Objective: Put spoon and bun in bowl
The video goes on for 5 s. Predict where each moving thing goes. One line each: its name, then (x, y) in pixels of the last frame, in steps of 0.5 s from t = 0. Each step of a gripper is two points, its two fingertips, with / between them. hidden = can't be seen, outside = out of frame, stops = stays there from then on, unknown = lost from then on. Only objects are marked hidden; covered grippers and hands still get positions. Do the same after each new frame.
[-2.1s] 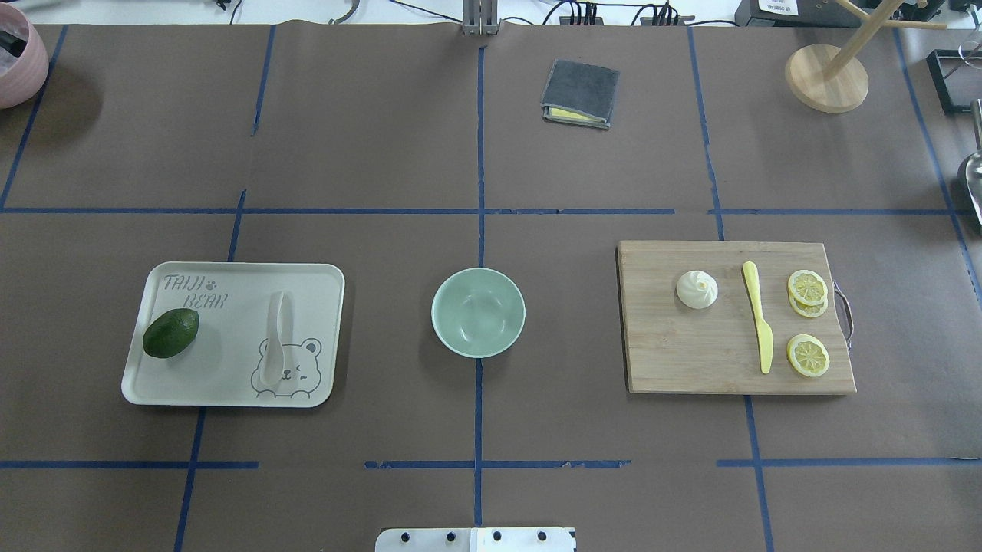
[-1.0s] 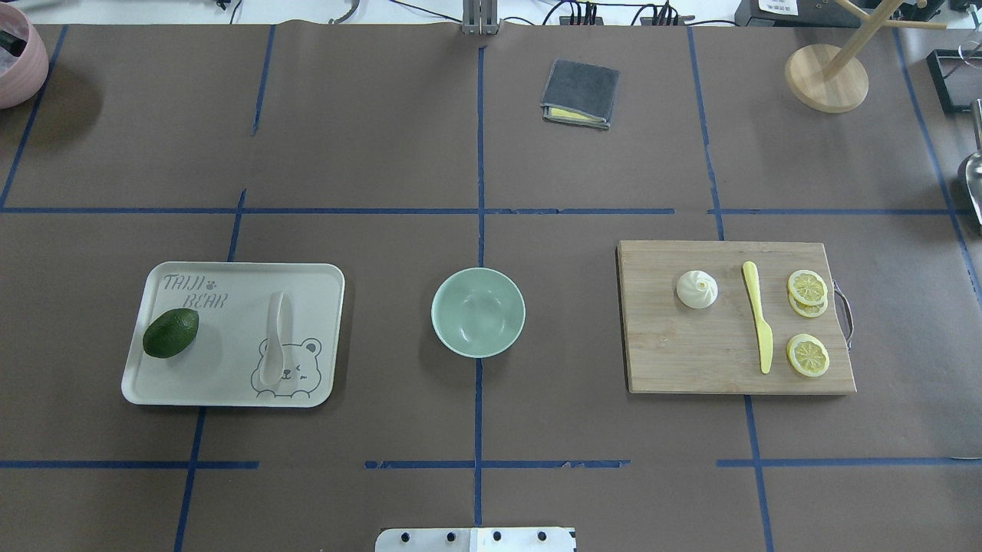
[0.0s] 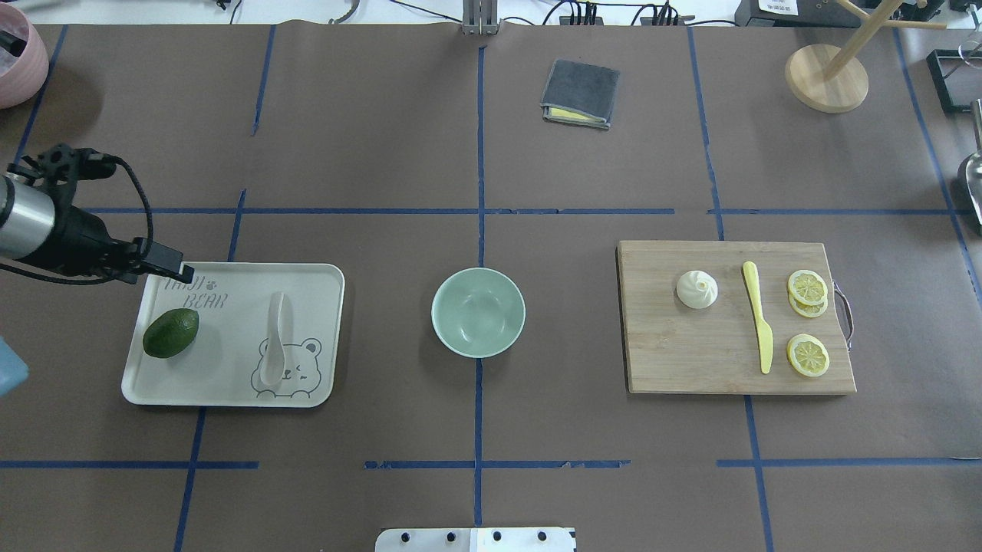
white ceramic spoon: (275, 340) (275, 340) (275, 340) (276, 340) (289, 338) (398, 325) (469, 313) (483, 299) stops
robot's left gripper: (141, 278)/(192, 279) (227, 297)/(282, 298) (251, 313)/(301, 316) (267, 320)/(285, 321) (290, 314)/(294, 314) (401, 300)/(405, 299) (470, 288)/(474, 287) (475, 270)/(479, 270) (460, 263)/(488, 262) (403, 261)/(431, 265) (333, 252)/(363, 258)
robot's right gripper: outside outside outside outside outside outside outside outside outside (939, 279)/outside (787, 282)/(838, 279)

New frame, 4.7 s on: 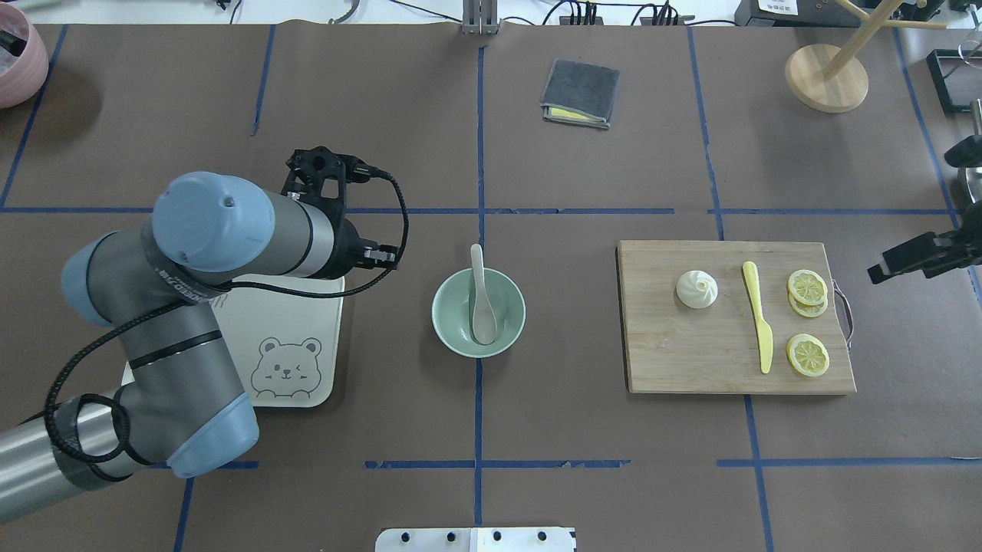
white bun: (697, 288) (697, 288) (697, 288) (696, 288) (696, 288) (695, 288) (683, 285) (604, 288) (504, 305) (466, 315) (456, 322)
robot's left gripper: (359, 255)/(388, 260) (324, 254)/(355, 259) (321, 254)/(355, 260) (321, 255)/(355, 261) (320, 255)/(355, 261) (320, 255)/(355, 261) (320, 254)/(355, 260) (269, 231)/(304, 239) (221, 208)/(258, 219) stops
robot's right gripper: (863, 278)/(913, 273) (750, 289)/(803, 288) (693, 300)/(743, 299) (684, 301)/(731, 301) (673, 293)/(720, 292) (677, 290)/(710, 290) (676, 287)/(695, 287) (594, 277)/(614, 282) (474, 303)/(496, 312) (454, 305)/(480, 316) (449, 300)/(498, 320)

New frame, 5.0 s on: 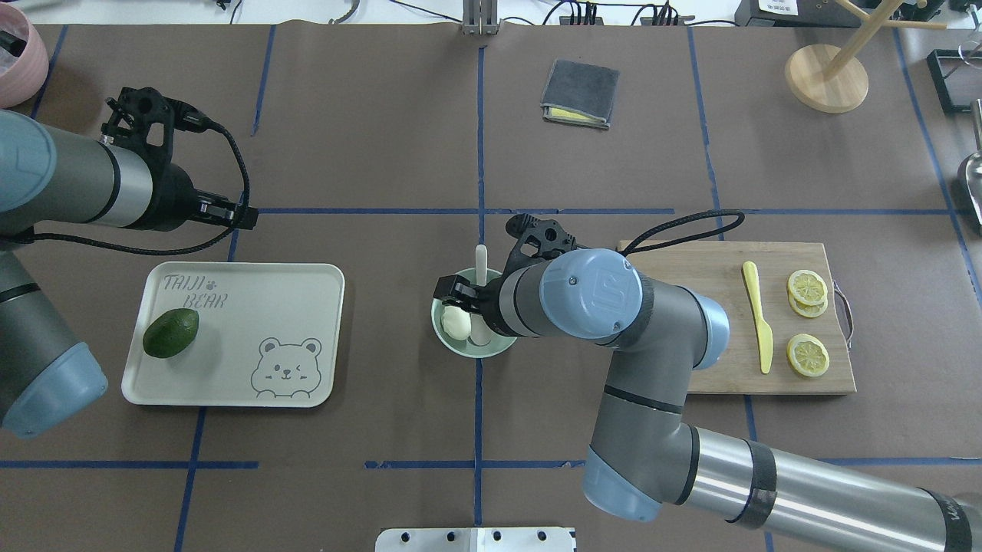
robot's left gripper: (216, 207)/(255, 218) (190, 212)/(229, 225) (81, 178)/(118, 198) outside outside outside outside outside outside outside outside
robot's right gripper: (449, 299)/(499, 319) (505, 275)/(558, 298) (690, 253)/(744, 262) (884, 263)/(938, 260) outside outside outside outside outside outside outside

